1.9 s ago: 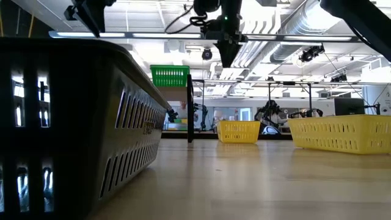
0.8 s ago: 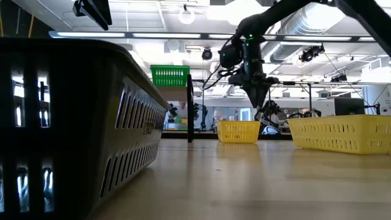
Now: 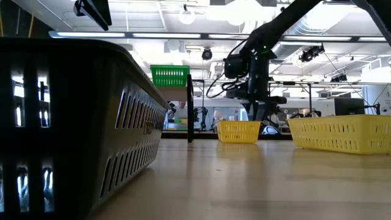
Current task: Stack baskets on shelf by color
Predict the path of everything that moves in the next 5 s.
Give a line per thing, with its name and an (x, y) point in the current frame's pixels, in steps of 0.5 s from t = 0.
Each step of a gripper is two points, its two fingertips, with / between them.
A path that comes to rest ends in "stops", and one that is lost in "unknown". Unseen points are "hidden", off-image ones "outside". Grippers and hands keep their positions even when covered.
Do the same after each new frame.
yellow plastic basket: (238, 131) (243, 125) (241, 105) (228, 78) (202, 61) (176, 44) (164, 65) (165, 109) (172, 131) stops
robot's left gripper: (106, 24)/(109, 20) (106, 24)/(108, 20) (107, 24)/(108, 20) (108, 17)/(107, 12) (106, 8)/(104, 1) (104, 6)/outside stops
robot's right gripper: (252, 127)/(257, 127) (255, 128)/(255, 128) (254, 94)/(254, 94) (253, 73)/(253, 73) (231, 47)/(231, 47) (200, 30)/(200, 30) (185, 65)/(185, 65) (187, 105)/(187, 105) (193, 119)/(193, 119) (189, 115)/(198, 120) (206, 95)/(215, 99)

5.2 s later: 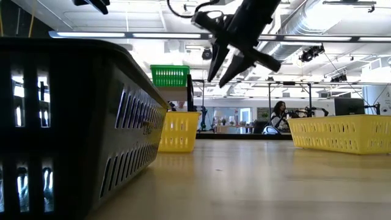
yellow plastic basket: (171, 131) (171, 131) (171, 131) (171, 131) (171, 131) (171, 131) (167, 131) (166, 131) (160, 85) (154, 32) (144, 22)
robot's left gripper: (105, 7)/outside (107, 11)/(113, 4) (115, 22)/(123, 17) (121, 46)/(133, 42) (129, 76)/(143, 75) (131, 97)/(145, 97) (122, 114)/(135, 117) (126, 117)/(127, 118) (133, 76)/(133, 76) (134, 14)/(134, 14) (127, 13)/(127, 13)
robot's right gripper: (210, 83)/(218, 87) (229, 44)/(235, 48) (253, 16)/(257, 19) (267, 12)/(269, 15) (276, 21)/(278, 23) (279, 23)/(281, 26) stops

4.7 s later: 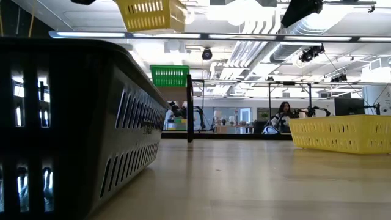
yellow plastic basket: (151, 12) (139, 29) (130, 42) (127, 60) (128, 68) (127, 72) stops
robot's left gripper: (133, 8)/(133, 8) (122, 21)/(122, 21) (112, 37)/(112, 36) (110, 51)/(110, 51) (113, 60)/(113, 59) (110, 61)/(115, 60) (118, 48)/(124, 45) (134, 33)/(138, 29) (143, 22)/(144, 17) (142, 22)/(144, 17) (136, 20)/(138, 14)
robot's right gripper: (281, 25)/(283, 27) (281, 25)/(283, 28) (281, 25)/(283, 28) (281, 26)/(283, 28) (281, 25)/(284, 28) (282, 26)/(284, 28) (283, 24)/(286, 27) (298, 17)/(300, 22) (336, 4)/(337, 13) outside outside

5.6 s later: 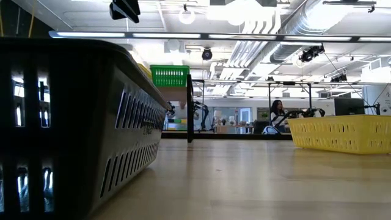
green plastic basket: hidden hidden hidden hidden hidden (293, 13) (236, 26) (206, 35) (190, 31) (183, 25) (177, 35)
robot's left gripper: (136, 16)/(137, 9) (136, 16)/(137, 9) (128, 18)/(129, 11) (118, 13)/(118, 5) (113, 12)/(114, 5) (110, 14)/(111, 8) (111, 16)/(111, 11) stops
robot's right gripper: outside outside outside outside outside outside (238, 21)/(238, 21) (209, 40)/(209, 40) (189, 44)/(189, 44) (187, 29)/(187, 29) (179, 45)/(179, 45)

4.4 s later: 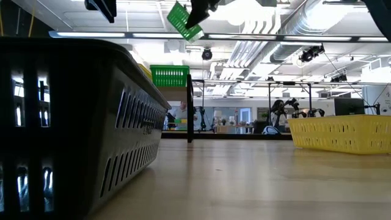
green plastic basket: (185, 23) (178, 33) (176, 42) (176, 49) (177, 53) (176, 58) (171, 69) (171, 74) stops
robot's left gripper: (111, 16)/(113, 11) (111, 16)/(113, 11) (111, 16)/(113, 10) (111, 16)/(113, 10) (111, 16)/(113, 10) (111, 16)/(113, 10) (111, 16)/(113, 10) (111, 15)/(112, 10) (102, 14)/(102, 7) (87, 20)/(84, 11) (89, 17)/(85, 7)
robot's right gripper: (186, 29)/(186, 29) (180, 39)/(180, 39) (177, 51)/(177, 51) (180, 58)/(180, 58) (180, 60)/(180, 60) (180, 61)/(181, 61) (179, 57)/(181, 57) (186, 55)/(188, 55) (205, 48)/(208, 49) (223, 42)/(226, 43) (245, 46)/(248, 46)

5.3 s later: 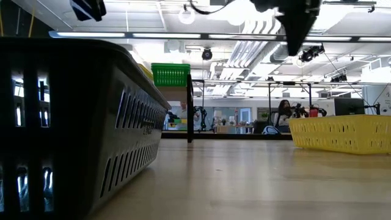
yellow plastic basket: (346, 134) (346, 134) (345, 134) (343, 134) (323, 127) (274, 110) (225, 93) (187, 76) (170, 54) (158, 44) (154, 44)
robot's left gripper: (98, 11)/(95, 0) outside outside outside outside (153, 12)/(150, 4) (155, 18)/(150, 12) (152, 16)/(146, 10) (154, 16)/(149, 11) (149, 25)/(143, 23) (142, 31)/(140, 32)
robot's right gripper: (291, 56)/(293, 56) (328, 74)/(332, 74) (342, 104)/(348, 103) (352, 126)/(358, 125) (341, 124)/(341, 124) (291, 87)/(291, 87) (245, 84)/(245, 84) (212, 71)/(212, 71) (200, 50)/(200, 50) (185, 36)/(185, 36) (180, 31)/(180, 31)

